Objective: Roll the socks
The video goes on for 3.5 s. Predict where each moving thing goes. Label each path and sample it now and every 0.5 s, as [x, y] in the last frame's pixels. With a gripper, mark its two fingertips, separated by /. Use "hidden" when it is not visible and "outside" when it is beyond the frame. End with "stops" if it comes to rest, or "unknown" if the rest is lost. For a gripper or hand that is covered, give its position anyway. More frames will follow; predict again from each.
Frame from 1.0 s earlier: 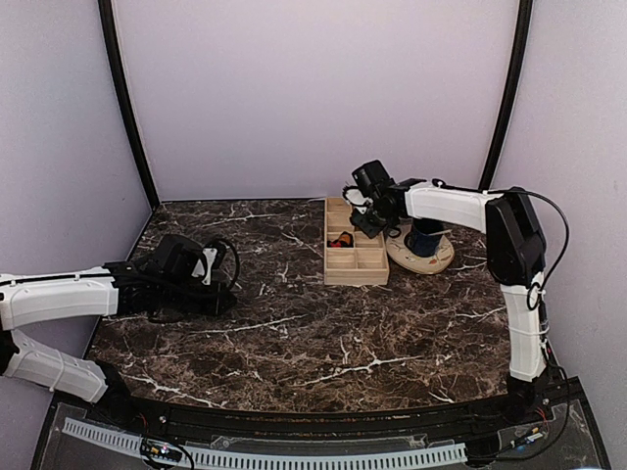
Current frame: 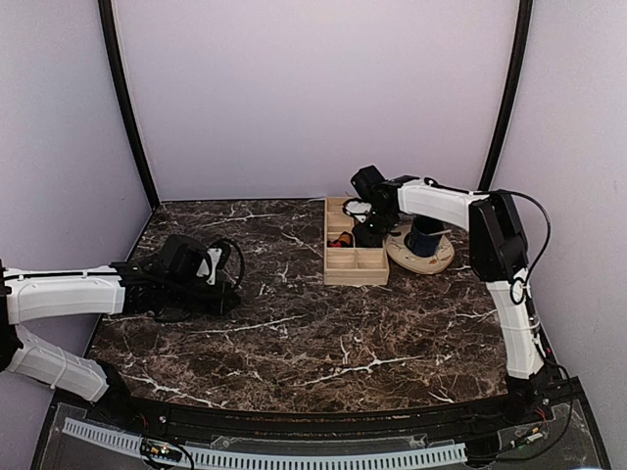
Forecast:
robot's left gripper: [238, 300]/[240, 301] [241, 301]/[242, 302] [245, 300]/[245, 300] [247, 302]/[248, 302] [247, 302]/[248, 302] [248, 301]/[249, 301] [243, 284]/[244, 284] [203, 226]/[229, 231]
robot's right gripper: [369, 239]/[371, 237] [369, 244]/[371, 242] [368, 248]/[371, 248] [365, 250]/[374, 246] [368, 242]/[379, 238] [368, 234]/[376, 231] [366, 227]/[381, 220] [401, 215]/[440, 211]

